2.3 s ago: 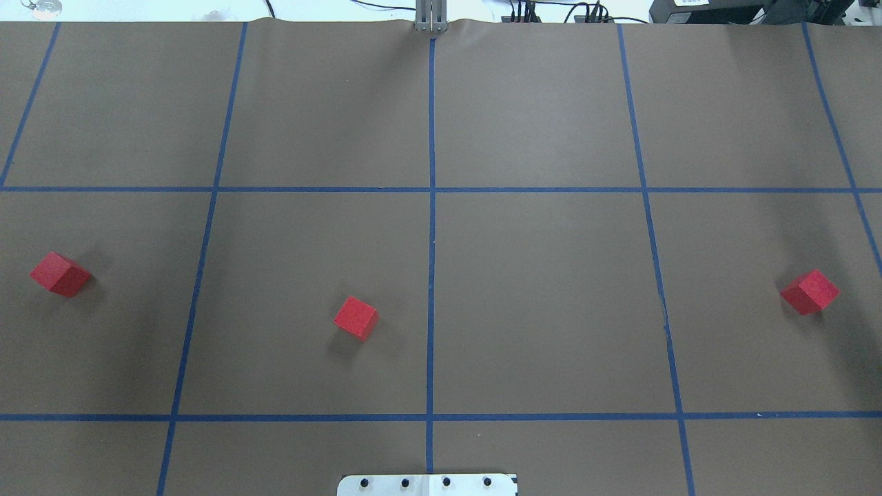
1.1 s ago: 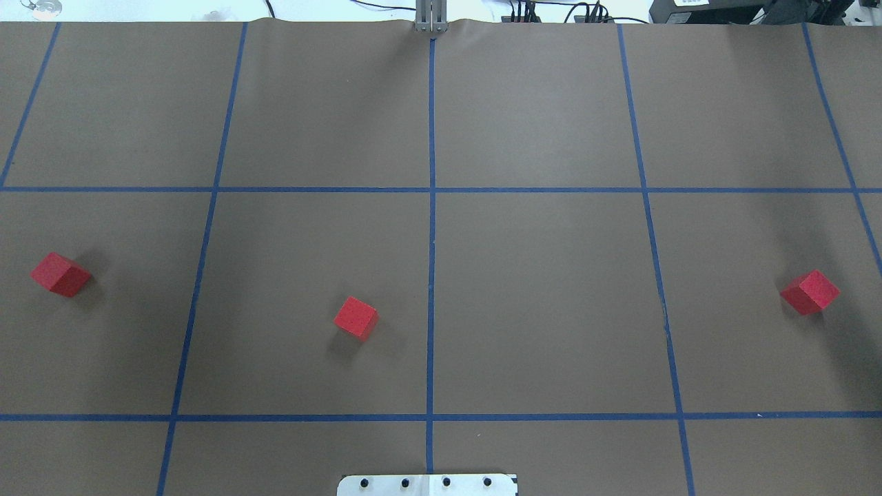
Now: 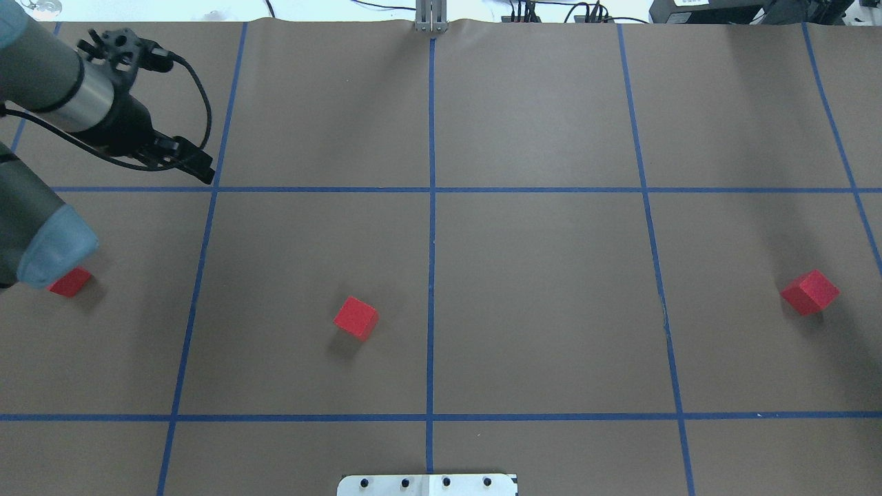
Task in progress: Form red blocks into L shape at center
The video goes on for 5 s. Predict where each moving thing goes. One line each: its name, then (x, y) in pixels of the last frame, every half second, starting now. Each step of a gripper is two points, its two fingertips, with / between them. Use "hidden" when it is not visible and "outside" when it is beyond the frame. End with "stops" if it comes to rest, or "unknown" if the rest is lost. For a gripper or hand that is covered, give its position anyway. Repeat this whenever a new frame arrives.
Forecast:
robot's left gripper: (190, 190)/(241, 200) (283, 261)/(339, 272) (327, 288)/(386, 298) (331, 277)/(387, 293) (310, 274)/(366, 293) (324, 311)/(377, 325) (325, 316)/(376, 331) (336, 314)/(387, 329) (340, 307)/(389, 323) (339, 308)/(383, 322) (348, 307)/(377, 315)

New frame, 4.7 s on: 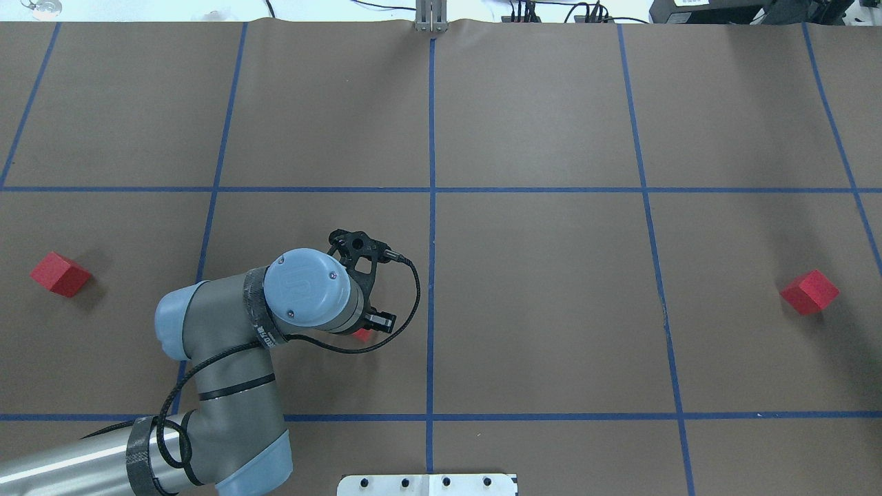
red cube: (357, 321) (362, 304) (368, 255) (390, 233) (412, 210) (426, 201) (430, 207) stops
robot's left gripper: (340, 309)/(379, 322) (347, 297)/(377, 302) (368, 235)/(399, 233) (413, 199)/(442, 197) (411, 192)/(439, 193) (415, 197)/(443, 195) (417, 205)/(445, 203) (412, 212)/(452, 210) (399, 175)/(450, 169) (352, 100)/(410, 91) (334, 90)/(394, 81)

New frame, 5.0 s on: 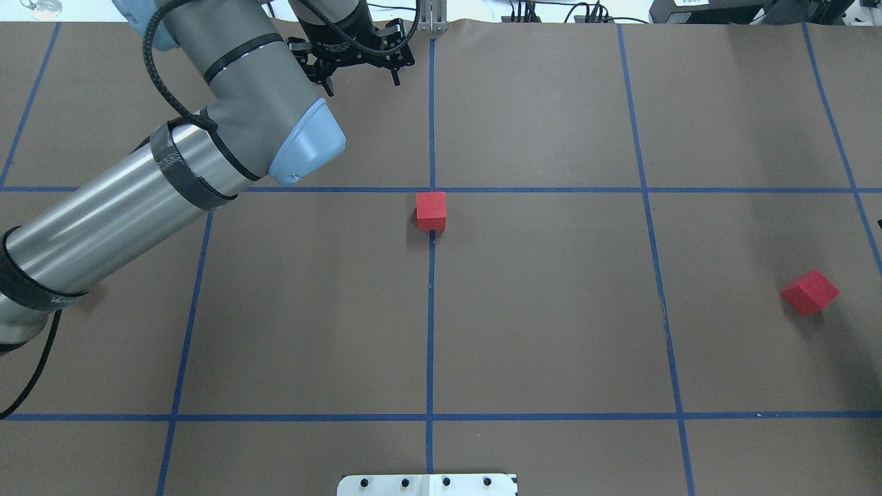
robot's left gripper: (334, 90)/(394, 81) (325, 94)/(385, 85) (321, 97)/(381, 88) (315, 103)/(373, 94) (312, 104)/(370, 96) (309, 106)/(367, 99) stops
robot's right gripper: outside (860, 242)/outside (839, 275)/(879, 253) (827, 294)/(863, 270) (805, 307)/(838, 281) (800, 304)/(834, 277) (800, 306)/(833, 278) (800, 307)/(829, 282) (795, 301)/(822, 279) (795, 298)/(818, 278) (793, 294)/(812, 278)

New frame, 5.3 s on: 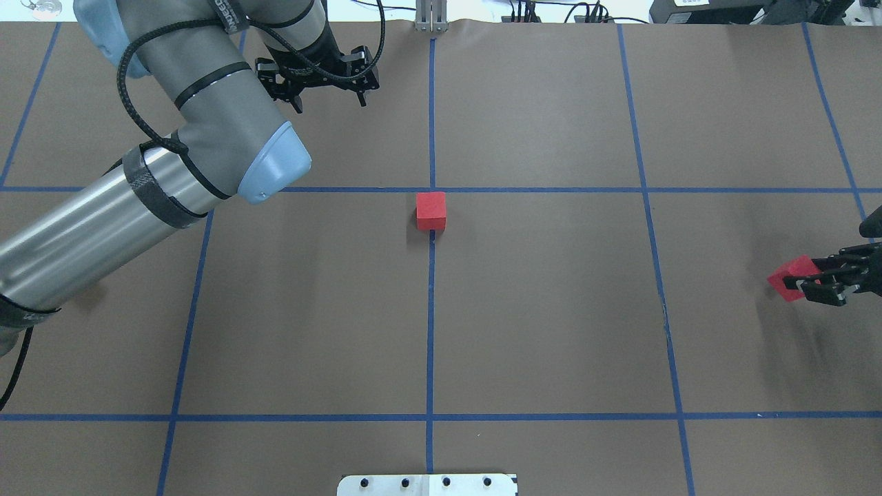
red cube: (795, 278) (715, 195) (596, 188) (491, 193) hidden hidden hidden hidden hidden (433, 238) (433, 236)
robot's left gripper: (303, 107)/(361, 101) (284, 95)/(343, 92) (249, 80)/(307, 80) (189, 68)/(247, 72) (162, 71)/(221, 76) (153, 79)/(211, 84) stops
robot's right gripper: (785, 280)/(803, 264) (709, 195)/(730, 186) (574, 154)/(601, 148) (463, 191)/(492, 186) (415, 233)/(446, 229) (406, 242)/(437, 238) (409, 242)/(439, 238) (413, 237)/(442, 234) (415, 230)/(445, 228) stops

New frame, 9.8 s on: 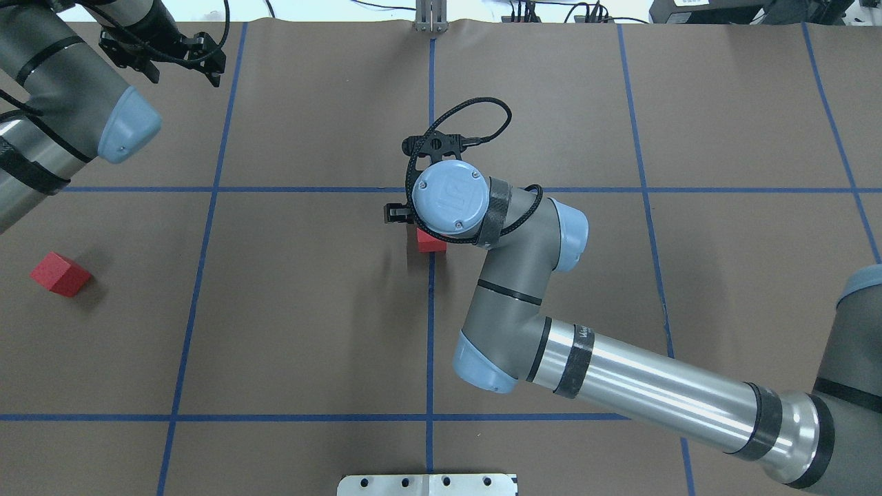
robot's left gripper: (159, 78)/(216, 82) (139, 92)/(196, 96) (62, 160)/(118, 165) (2, 215)/(55, 225) (3, 227)/(51, 245) (20, 239)/(63, 262) (26, 252)/(67, 274) (29, 257)/(69, 280) (34, 262)/(74, 285) (46, 262)/(81, 283) (59, 264)/(81, 277)
robot's right gripper: (405, 216)/(455, 212) (412, 180)/(464, 180) (467, 144)/(519, 146) (501, 148)/(551, 146) (505, 151)/(555, 149) (508, 153)/(558, 151) (511, 155)/(560, 154) (512, 156)/(562, 154) (515, 158)/(564, 156) (517, 160)/(566, 158) (521, 166)/(570, 164)

